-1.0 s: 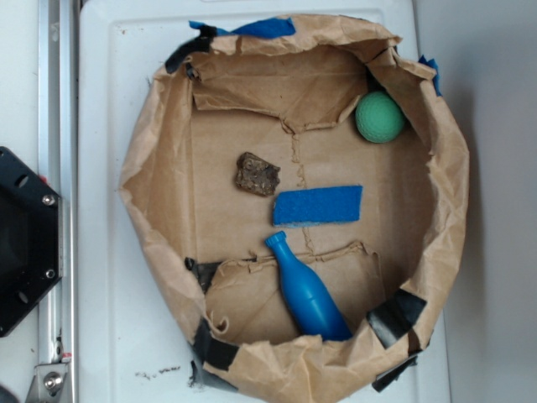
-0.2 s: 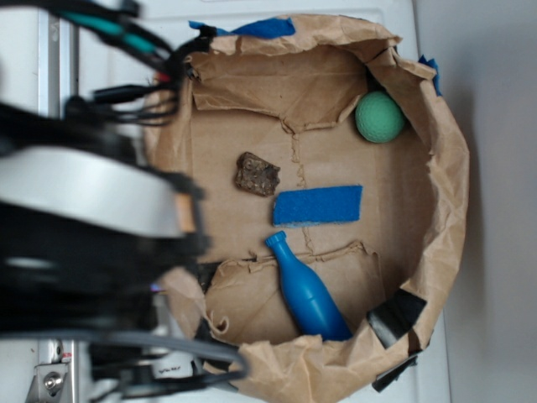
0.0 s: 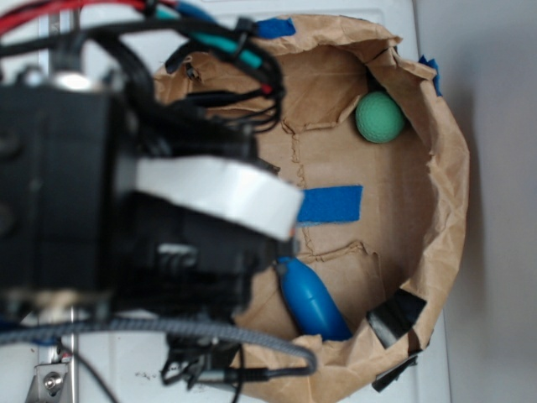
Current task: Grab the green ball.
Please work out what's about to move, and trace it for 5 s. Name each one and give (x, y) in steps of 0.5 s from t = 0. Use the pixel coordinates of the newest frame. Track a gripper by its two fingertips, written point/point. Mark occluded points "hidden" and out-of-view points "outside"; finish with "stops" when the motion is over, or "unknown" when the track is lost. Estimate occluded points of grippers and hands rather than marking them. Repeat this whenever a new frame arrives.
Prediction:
robot's right gripper: (221, 177)/(223, 290) (282, 150)/(258, 252) (296, 144)/(276, 241) (322, 137)/(307, 223) (337, 140)/(330, 217) (352, 142)/(349, 217) (343, 104)/(343, 178) (331, 79)/(337, 152) (350, 79)/(359, 152) (363, 91)/(372, 162) (369, 91)/(377, 160)

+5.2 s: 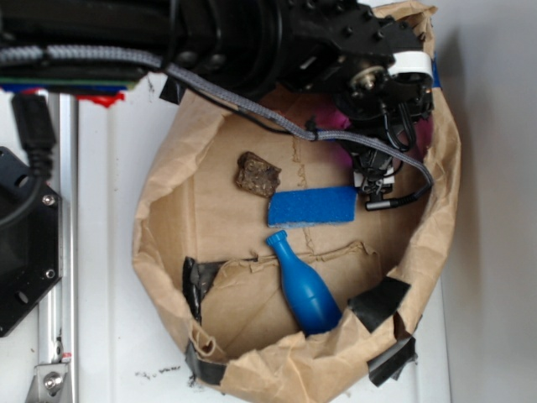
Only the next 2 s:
green ball: hidden (382, 114) (383, 112) (375, 119) (352, 147)
robot's right gripper: (371, 92)/(379, 159) (373, 99)/(377, 137) (373, 102)/(376, 131) (365, 112)/(367, 140) (301, 142)/(300, 174)

